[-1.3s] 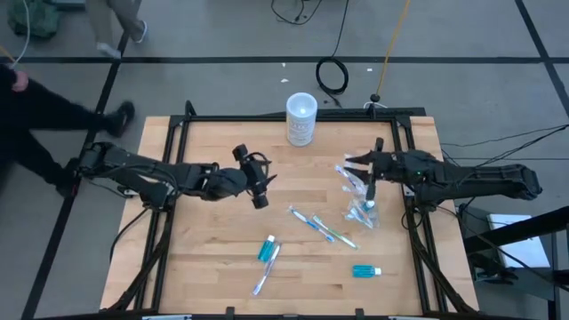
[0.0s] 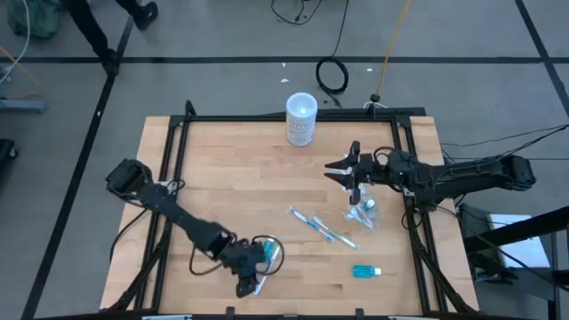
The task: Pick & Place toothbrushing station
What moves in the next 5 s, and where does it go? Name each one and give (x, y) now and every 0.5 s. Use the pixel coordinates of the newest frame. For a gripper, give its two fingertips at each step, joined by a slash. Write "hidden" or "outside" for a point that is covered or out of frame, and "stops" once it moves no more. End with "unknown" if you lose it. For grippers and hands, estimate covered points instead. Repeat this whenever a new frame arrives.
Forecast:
purple and white toothbrush: (268, 268) (271, 264) (275, 260) (278, 256) (284, 213) (289, 188) (294, 186) (301, 187) (305, 188) (308, 185) (307, 182)
robot's left gripper: (258, 272)/(259, 283) (259, 277)/(262, 287) (262, 274)/(263, 279) (267, 260)/(267, 260) (271, 212)/(271, 213) (277, 189)/(277, 189) (283, 181)/(282, 181) (291, 183)/(291, 183) (296, 178)/(296, 178) (302, 176)/(302, 176) (303, 175)/(302, 175)
robot's right gripper: (324, 173)/(325, 166) (319, 194)/(318, 187) (321, 203)/(320, 195) (323, 200)/(321, 192) (317, 198)/(316, 190) (304, 185)/(304, 177) (304, 178)/(304, 169) (304, 174)/(305, 164) (305, 178)/(305, 169) (304, 178)/(303, 169) (304, 175)/(304, 174)

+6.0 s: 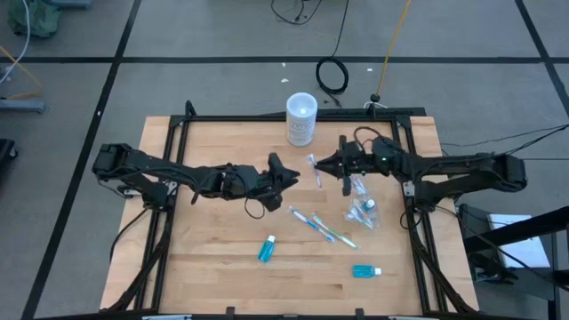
purple and white toothbrush: (315, 172) (341, 192) (366, 212) (364, 211) (364, 213) (369, 221) (373, 219) (380, 215) stops
robot's left gripper: (300, 174)/(298, 180) (280, 147)/(281, 158) stops
robot's right gripper: (314, 166)/(314, 165) (343, 179)/(343, 179) (358, 211)/(358, 211) (358, 208)/(358, 207) (354, 213)/(354, 213) (359, 226)/(358, 222) (363, 219)/(361, 212) (371, 171)/(374, 165) (373, 172)/(373, 172) (345, 167)/(345, 167) (321, 209)/(321, 209)

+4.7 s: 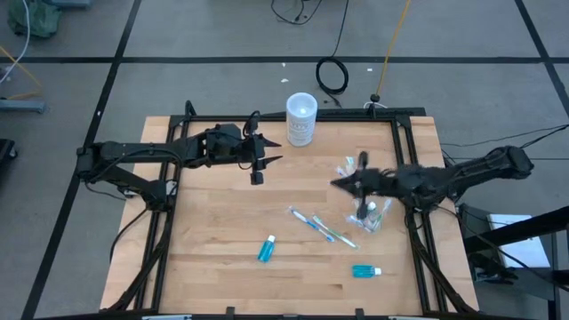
small blue mouthwash bottle: (366, 271) (366, 271) (366, 271) (366, 271) (366, 271) (366, 271) (363, 267) (357, 259) (353, 243) (352, 213) (350, 184)
robot's right gripper: (331, 181)/(331, 181) (319, 227)/(319, 227) (342, 278)/(342, 278) (368, 278)/(368, 278) (374, 277)/(374, 271) (377, 274)/(377, 265) (376, 272)/(375, 265) (373, 269)/(372, 263) (361, 234)/(359, 229) (357, 187)/(354, 186) (361, 172)/(358, 171)

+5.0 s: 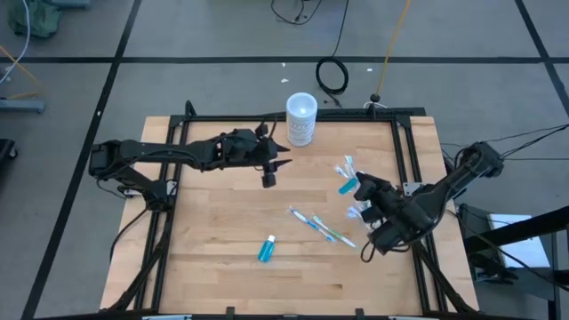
small blue mouthwash bottle: (350, 184) (357, 188) hidden hidden hidden hidden (366, 204) stops
robot's left gripper: (290, 150)/(291, 159) (293, 162)/(293, 172) (293, 162)/(293, 171) (294, 156)/(294, 166) (294, 153)/(294, 163) (294, 153)/(294, 163) (294, 153)/(294, 163) (294, 154)/(294, 164) (289, 180)/(288, 189) (305, 209)/(303, 219) (321, 229)/(318, 238)
robot's right gripper: (361, 172)/(358, 171) (367, 163)/(362, 163) (380, 175)/(374, 175) (379, 179)/(374, 179) (380, 180)/(374, 179) (375, 183)/(367, 182) (372, 181)/(366, 178) (366, 186)/(365, 179) (324, 198)/(327, 187) (327, 177)/(335, 163) (328, 175)/(336, 161)

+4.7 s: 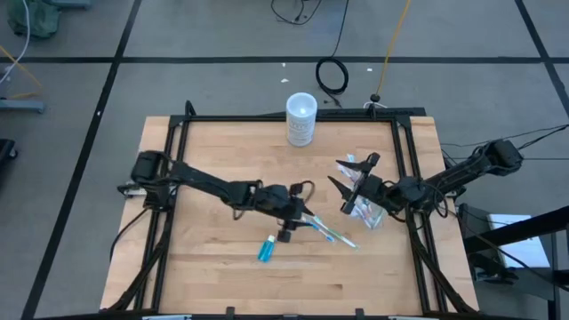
blue and white toothbrush: (311, 224) (312, 224) (313, 224) (309, 216) (302, 204) (300, 196) (304, 196) (304, 197) (305, 197) (303, 193) (307, 186)
robot's left gripper: (314, 215)/(312, 225) (323, 230)/(320, 239) (319, 228)/(316, 236) (314, 229)/(314, 229) (304, 212)/(304, 212) (307, 200)/(307, 200) (310, 197)/(310, 197) (309, 197)/(309, 197) (309, 198)/(309, 198) (307, 195)/(307, 197) (296, 179)/(297, 187)
robot's right gripper: (328, 175)/(336, 161) (327, 176)/(335, 162) (326, 182)/(332, 168) (326, 183)/(333, 170) (329, 190)/(335, 176) (326, 211)/(327, 194) (319, 209)/(318, 189) (308, 205)/(308, 192) (308, 200)/(308, 198) (307, 199)/(307, 198) (304, 187)/(304, 185)

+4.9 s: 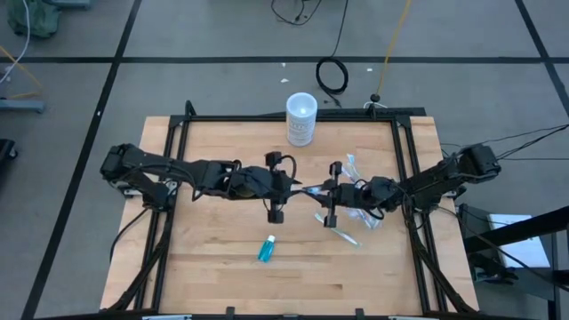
blue and white toothbrush: (302, 189) (325, 175) (349, 161) (351, 177) (357, 174) (359, 179) (360, 185) (361, 187) stops
robot's left gripper: (301, 184)/(302, 191) (266, 162)/(267, 169) (261, 142)/(264, 148) (262, 142)/(264, 148) (262, 142)/(264, 148) (262, 142)/(264, 148) (262, 142)/(264, 148) (262, 142)/(264, 148) (261, 143)/(264, 149) (259, 189)/(261, 195) (263, 232)/(264, 237)
robot's right gripper: (303, 188)/(303, 187) (308, 203)/(308, 201) (344, 155)/(344, 154) (346, 165)/(347, 164) (352, 161)/(353, 160) (354, 170)/(355, 169) (355, 183)/(355, 182) (356, 180)/(358, 176) (344, 187)/(344, 179) (329, 203)/(328, 194) (329, 203)/(327, 194)

